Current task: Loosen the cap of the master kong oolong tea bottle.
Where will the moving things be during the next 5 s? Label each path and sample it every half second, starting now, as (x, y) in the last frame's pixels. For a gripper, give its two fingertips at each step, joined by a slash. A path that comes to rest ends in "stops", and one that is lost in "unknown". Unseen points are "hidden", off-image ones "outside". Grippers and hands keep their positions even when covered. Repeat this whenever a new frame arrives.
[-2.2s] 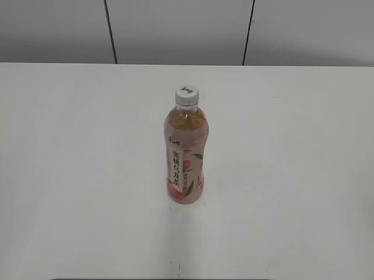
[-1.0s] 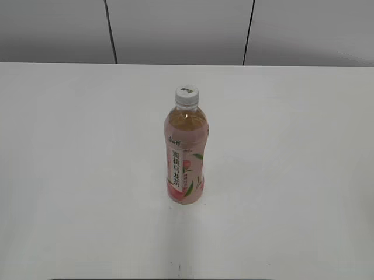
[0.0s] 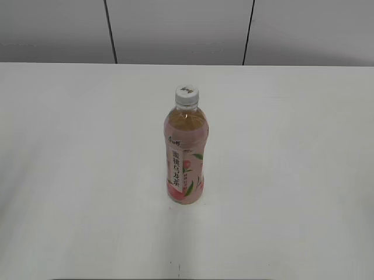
robot's left gripper: outside outside outside (17, 130)/(31, 137) (15, 119)/(30, 126) (21, 77)/(34, 84) (100, 125)/(127, 145) (136, 154)/(159, 175) (165, 135)/(187, 156) (179, 132)/(200, 152) (186, 127)/(203, 144)

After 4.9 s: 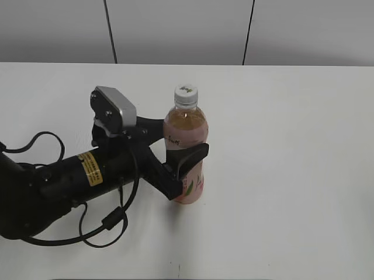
pink oolong tea bottle: (186, 149) (187, 148) (186, 156) (186, 160) (190, 167) (192, 171) stops
white bottle cap: (186, 94) (188, 93) (185, 102) (187, 108) (192, 114) stops
robot's left gripper: (184, 128)/(203, 145) (187, 128)/(204, 144) (191, 133)/(207, 151) (190, 142)/(205, 163) (190, 140)/(205, 161) (195, 150)/(209, 172) stops
robot's right gripper: outside outside outside outside outside outside outside (254, 101)/(276, 95) (178, 90)/(202, 86) (182, 105)/(205, 99) (180, 110)/(202, 105)

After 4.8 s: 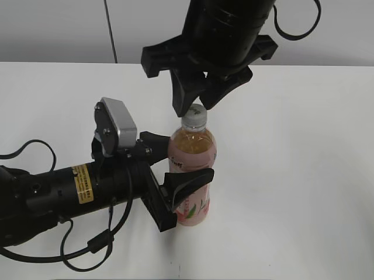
robot's right gripper: (181, 108)/(204, 103) (183, 123)/(205, 117) (186, 125)/(202, 116) (197, 129)/(193, 112) (196, 131)/(190, 112) (179, 114)/(207, 91) (179, 101)/(220, 97) (179, 113)/(216, 108) (186, 116)/(205, 112) (192, 123)/(195, 107) (196, 124)/(189, 107)

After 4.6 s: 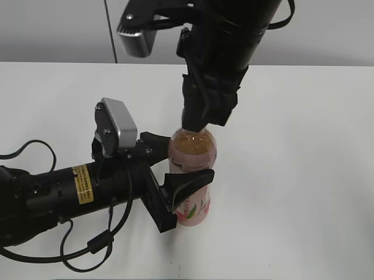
white bottle cap: (194, 115) hidden hidden hidden hidden (194, 115) (194, 115) (194, 116) (195, 117) (265, 124) (341, 131)
robot's right gripper: (193, 123)/(193, 107) (196, 124)/(189, 107) (192, 130)/(187, 103) (177, 97)/(206, 88) (181, 104)/(215, 102) (183, 115)/(216, 111) (186, 120)/(205, 116) (195, 127)/(194, 110) (198, 127)/(187, 110) (194, 95)/(186, 74) (320, 99)/(335, 90)

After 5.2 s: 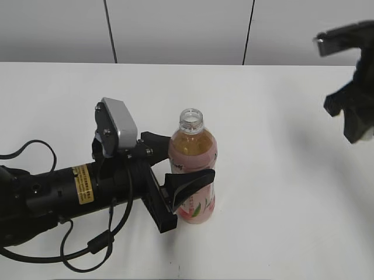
pink oolong tea bottle: (193, 170) (193, 170) (193, 170) (201, 167) stops
white bottle cap: (366, 134) (356, 168) (345, 202) (349, 203) stops
robot's left gripper: (195, 149)/(209, 171) (195, 149)/(209, 171) (195, 149)/(209, 170) (194, 148)/(209, 170) (191, 146)/(209, 173) (172, 164)/(191, 190) (103, 131)/(126, 145) outside/(23, 88) outside outside outside
robot's right gripper: (352, 139)/(368, 133) (345, 197)/(361, 195) (330, 200)/(359, 196) (329, 201)/(361, 197) (330, 203)/(362, 199) (336, 182)/(370, 178) (346, 180)/outside (352, 191)/outside (368, 192)/outside outside outside

